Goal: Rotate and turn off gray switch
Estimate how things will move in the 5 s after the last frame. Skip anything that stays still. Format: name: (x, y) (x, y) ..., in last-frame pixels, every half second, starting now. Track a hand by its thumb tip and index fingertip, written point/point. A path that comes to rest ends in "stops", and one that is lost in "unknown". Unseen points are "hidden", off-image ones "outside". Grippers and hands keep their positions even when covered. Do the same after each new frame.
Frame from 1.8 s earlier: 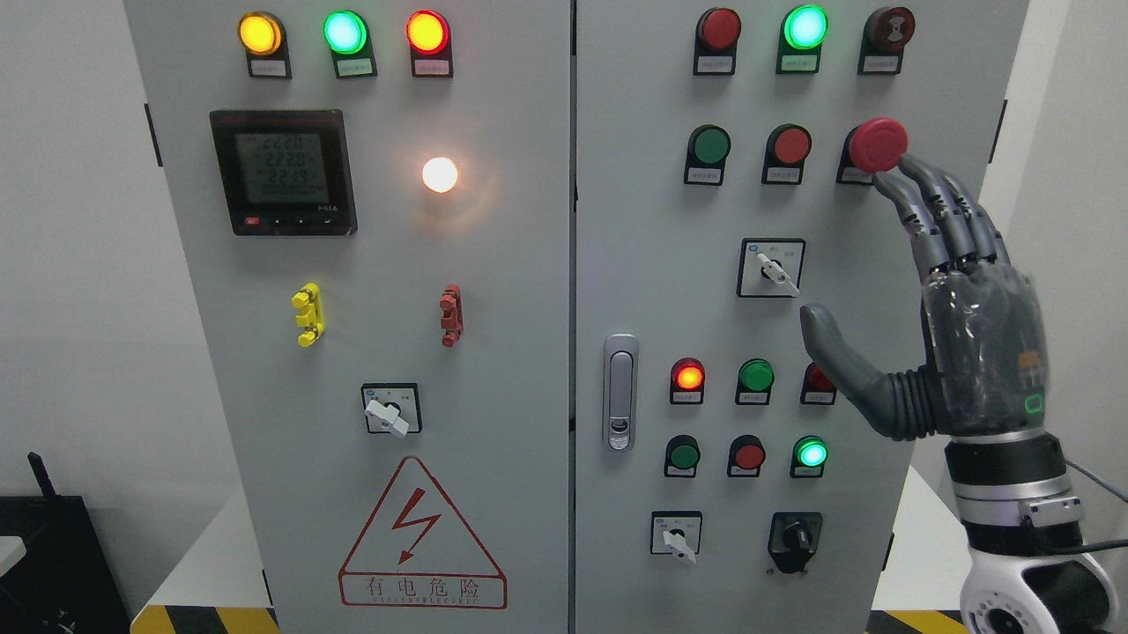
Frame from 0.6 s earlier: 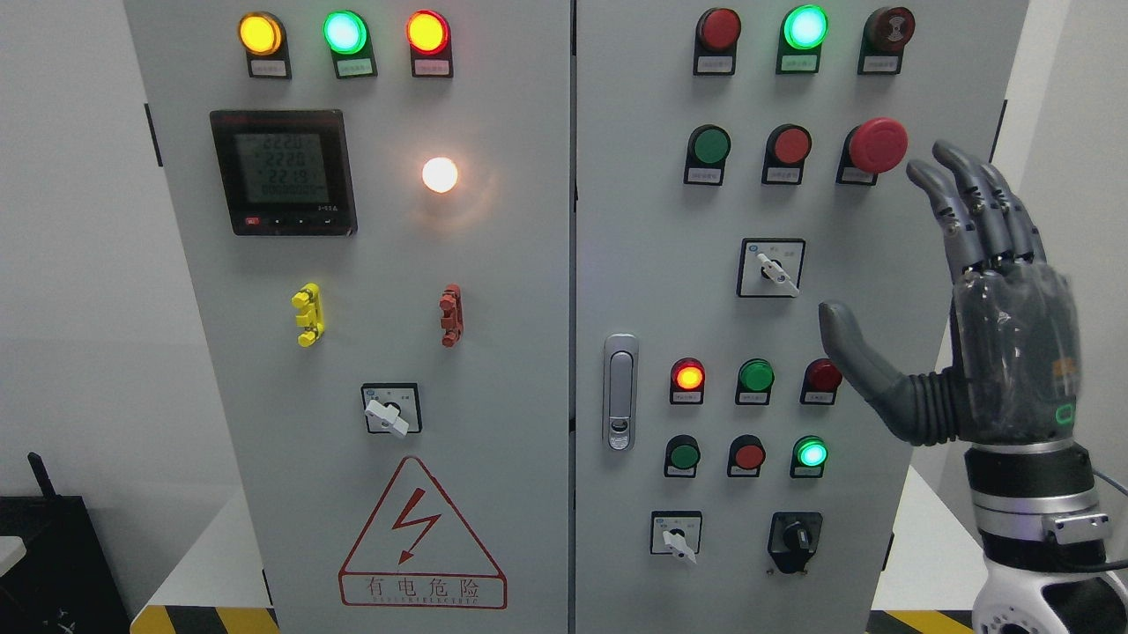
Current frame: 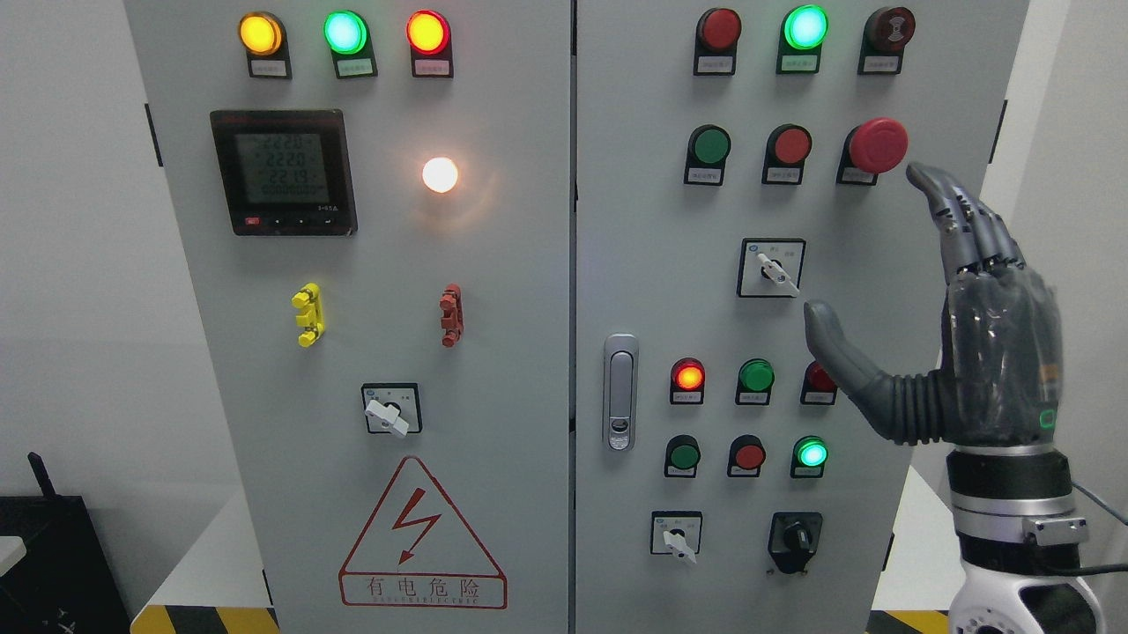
gray robot hand: (814, 306)/(913, 171) (803, 322)/(873, 245) (795, 326)/(848, 291) (788, 315)/(843, 287) (777, 308)/(830, 280) (767, 299)/(820, 278) (759, 288)/(811, 273) (753, 286)/(804, 273) stops

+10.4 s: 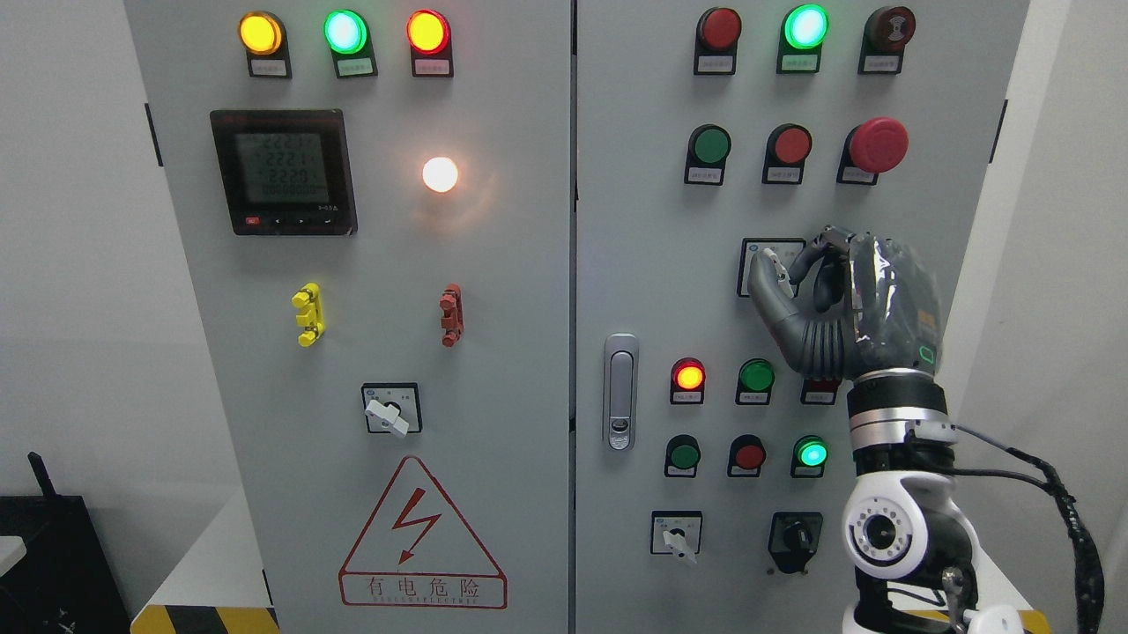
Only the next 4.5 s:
gray robot hand: (758, 262)/(793, 275) (762, 258)/(792, 279) (763, 257)/(790, 281) (753, 263)/(788, 287) (750, 267)/(790, 287) (749, 271)/(792, 286) (753, 279)/(795, 292) (765, 299)/(807, 300) (771, 344)/(811, 304) (770, 375)/(809, 294)

